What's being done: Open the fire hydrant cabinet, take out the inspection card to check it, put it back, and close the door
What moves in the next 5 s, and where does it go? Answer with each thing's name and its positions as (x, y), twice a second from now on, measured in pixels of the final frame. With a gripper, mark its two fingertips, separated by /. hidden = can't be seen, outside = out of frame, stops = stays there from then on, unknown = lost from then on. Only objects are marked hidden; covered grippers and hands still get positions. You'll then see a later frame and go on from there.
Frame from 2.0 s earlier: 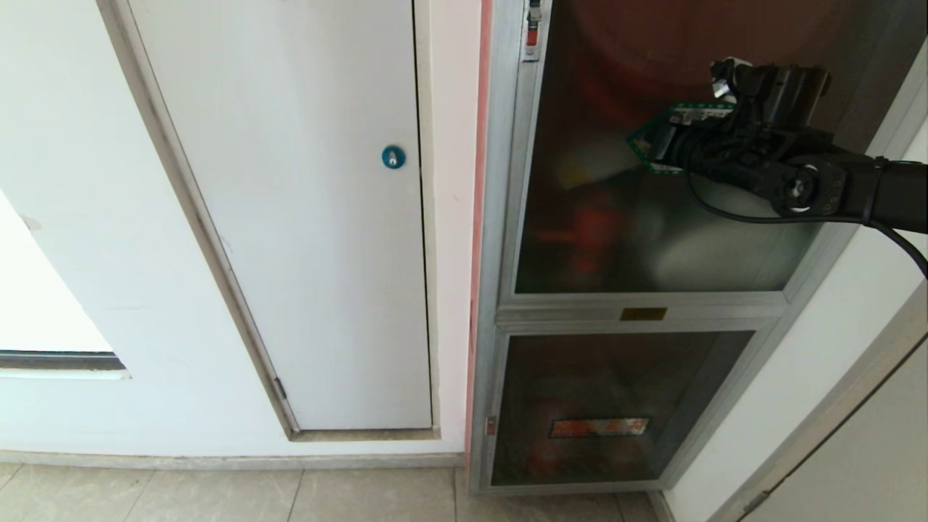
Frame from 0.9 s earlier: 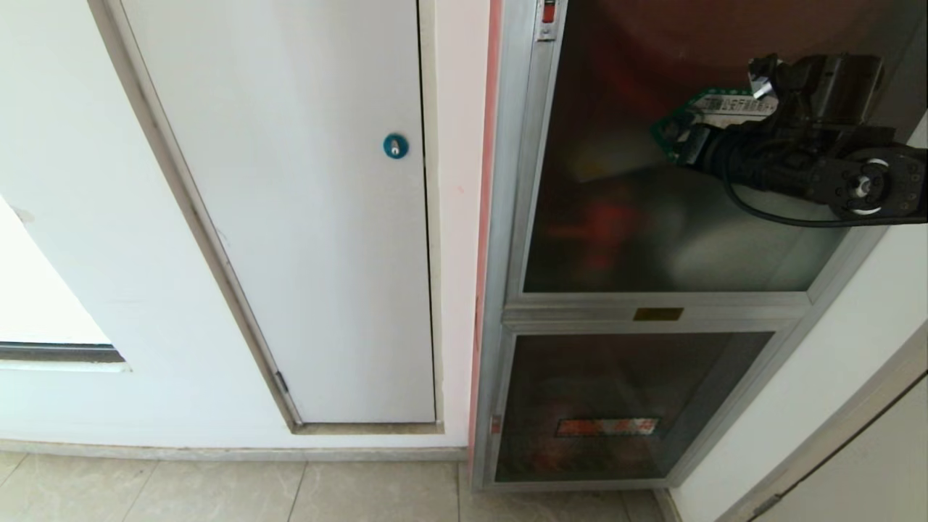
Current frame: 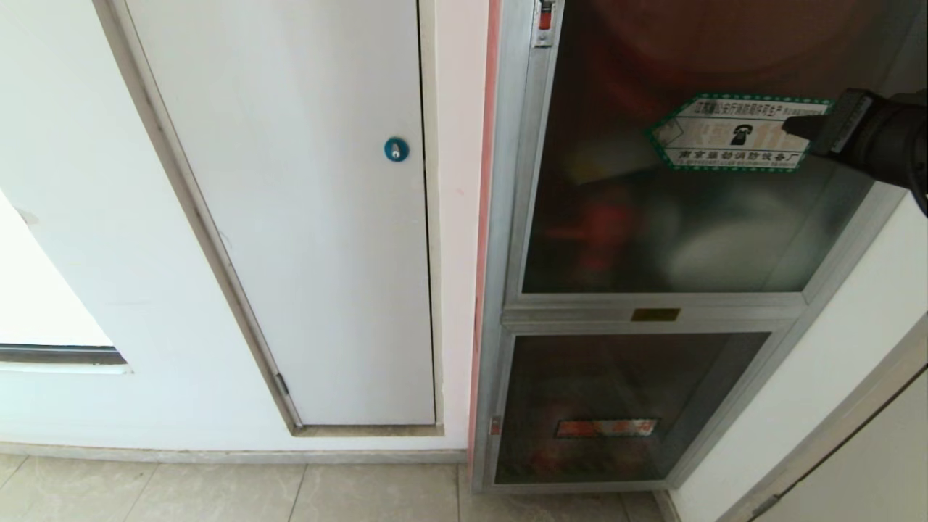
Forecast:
robot's right gripper: (745, 124)/(747, 125) (900, 135)/(902, 136) outside outside outside (888, 516)/(890, 515) (882, 520)/(884, 520) stops

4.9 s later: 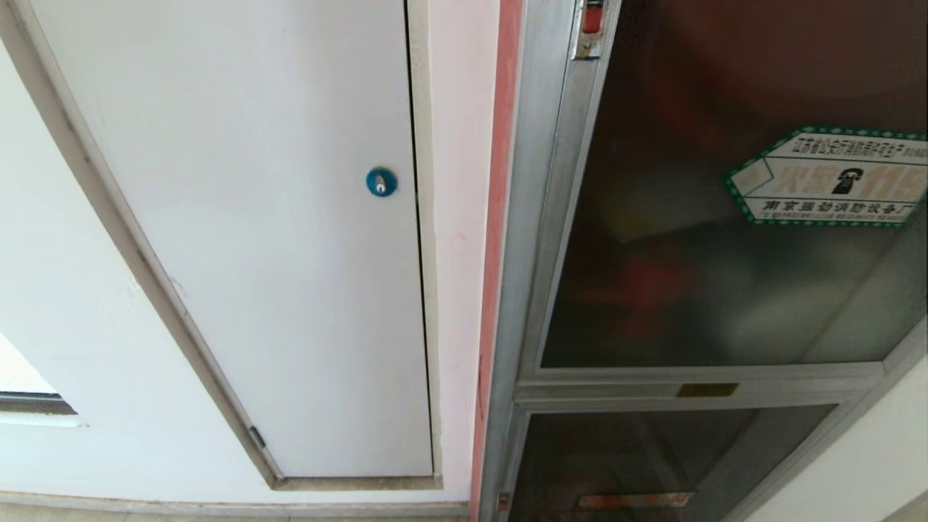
robot's right gripper: (881, 520)/(883, 520) (881, 520)/(883, 520) (881, 520)/(883, 520) (916, 508)/(917, 507) outside outside (885, 1)/(885, 2) outside outside outside outside

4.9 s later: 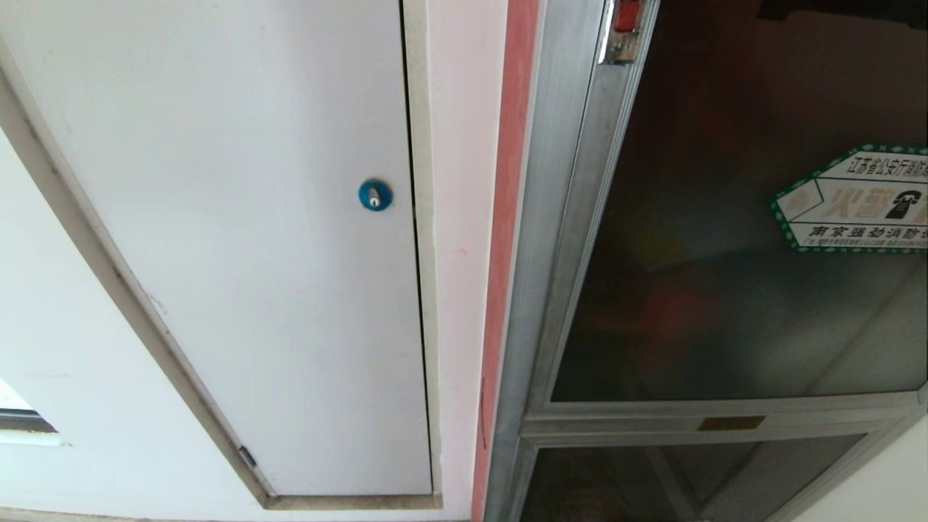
robot's right gripper: outside outside outside (609, 9)/(610, 10) (607, 10)/(607, 11) (603, 16)/(604, 17) (600, 26)/(601, 27) (591, 33)/(592, 34) (587, 37)/(588, 37) (594, 25)/(595, 26) (604, 9)/(605, 10)

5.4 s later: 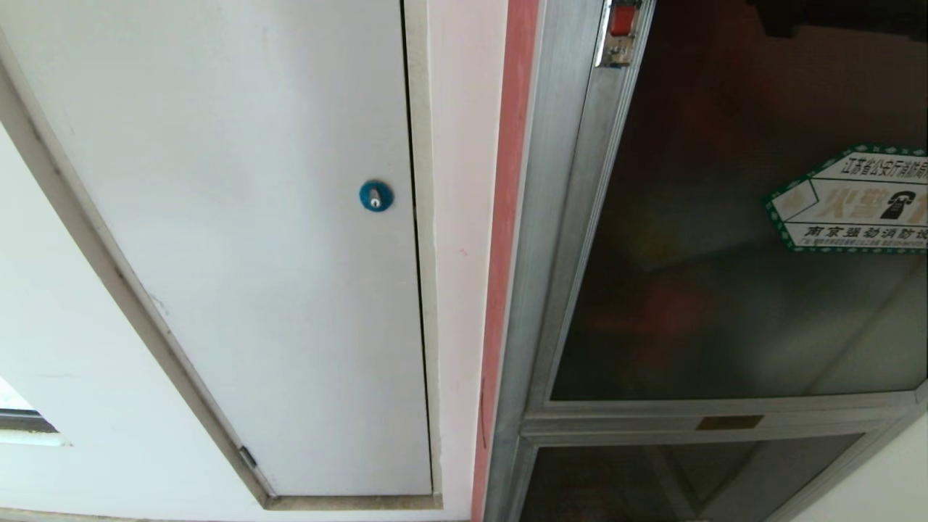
robot's right gripper: (611, 3)/(612, 4) outside outside outside outside outside outside outside outside outside outside

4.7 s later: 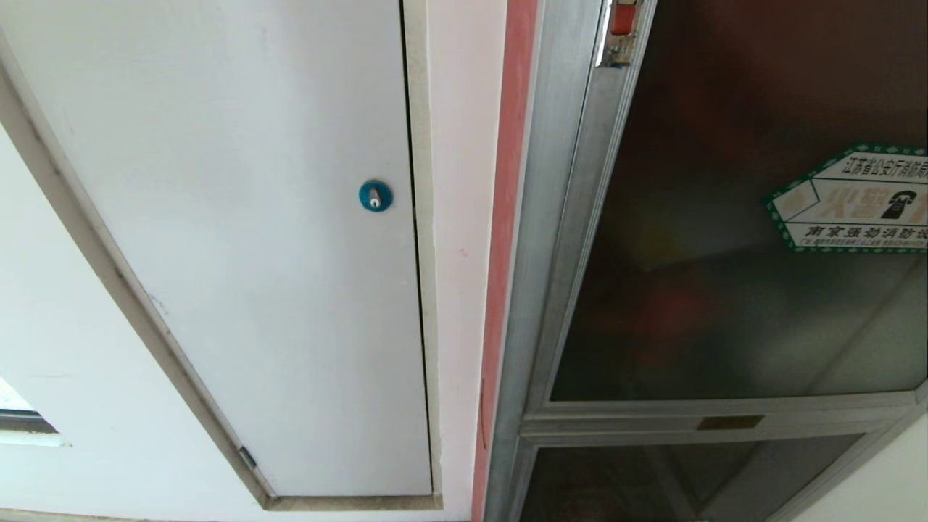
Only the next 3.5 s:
robot's right gripper: outside outside (906, 504)/(908, 503) (884, 516)/(885, 516) stops

